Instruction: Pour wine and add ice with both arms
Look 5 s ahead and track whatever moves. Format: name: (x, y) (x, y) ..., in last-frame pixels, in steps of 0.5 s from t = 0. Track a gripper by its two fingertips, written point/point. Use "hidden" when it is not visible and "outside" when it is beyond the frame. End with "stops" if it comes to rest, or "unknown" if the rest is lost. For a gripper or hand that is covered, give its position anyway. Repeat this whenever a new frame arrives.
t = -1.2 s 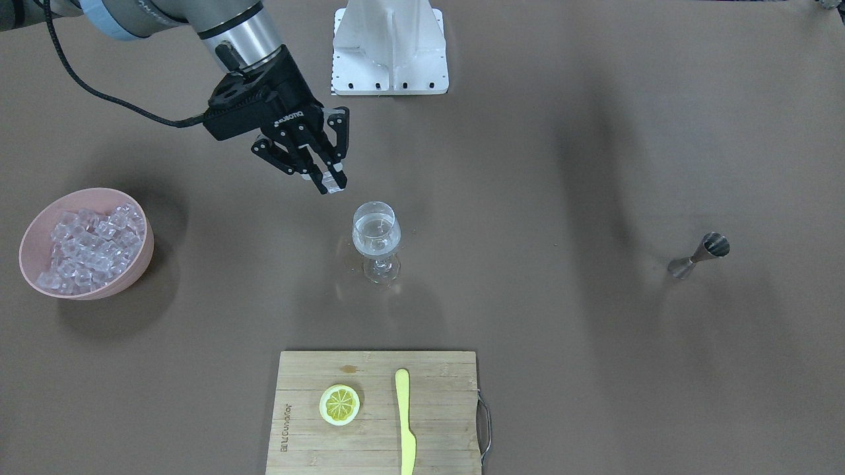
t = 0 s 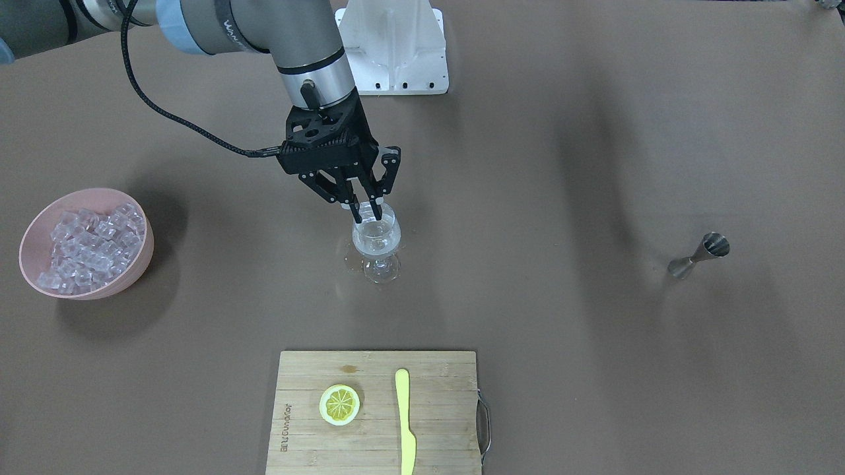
clear ice cube: (368, 211) (369, 207) (373, 201) (376, 217) (376, 227) stops
robot's right gripper: (380, 220)/(364, 222) (378, 218)/(363, 220) (384, 208)/(369, 210) (389, 205)/(370, 208) (394, 202)/(363, 207) (353, 206)/(300, 211) (205, 225)/(141, 232) outside outside outside outside

